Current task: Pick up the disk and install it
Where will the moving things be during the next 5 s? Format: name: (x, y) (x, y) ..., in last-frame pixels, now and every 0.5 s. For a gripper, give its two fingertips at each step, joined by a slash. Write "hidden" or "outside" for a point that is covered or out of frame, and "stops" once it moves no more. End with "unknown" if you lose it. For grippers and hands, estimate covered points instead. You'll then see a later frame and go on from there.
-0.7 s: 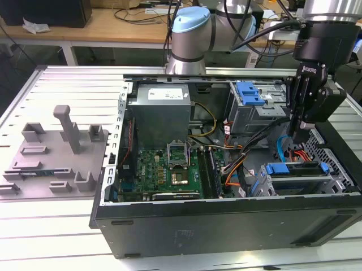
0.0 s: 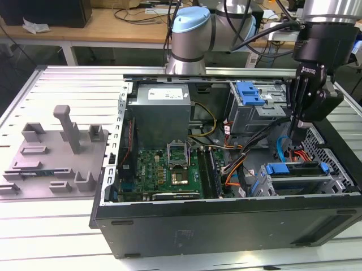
gripper: (296, 137)/(297, 138) (296, 139)/(297, 141) (294, 140)/(296, 142) (297, 146)/(299, 148) (299, 151)/(301, 153) (299, 150)/(301, 152) (299, 150)/(300, 153) (299, 151)/(300, 154) (299, 152)/(300, 154) (299, 152)/(301, 155) (300, 154)/(302, 157)

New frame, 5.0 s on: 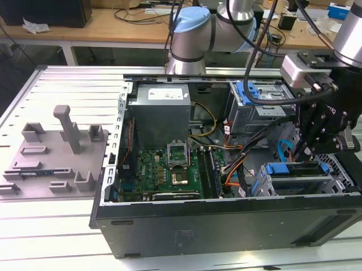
gripper: (300, 154)/(302, 157) (301, 156)/(302, 159) (301, 156)/(302, 159) (302, 156)/(303, 159) (302, 157)/(303, 159) (301, 158)/(303, 160) (300, 159)/(302, 162) (299, 161)/(301, 163) (299, 161)/(300, 164) (304, 147)/(309, 156) (312, 135)/(313, 136)

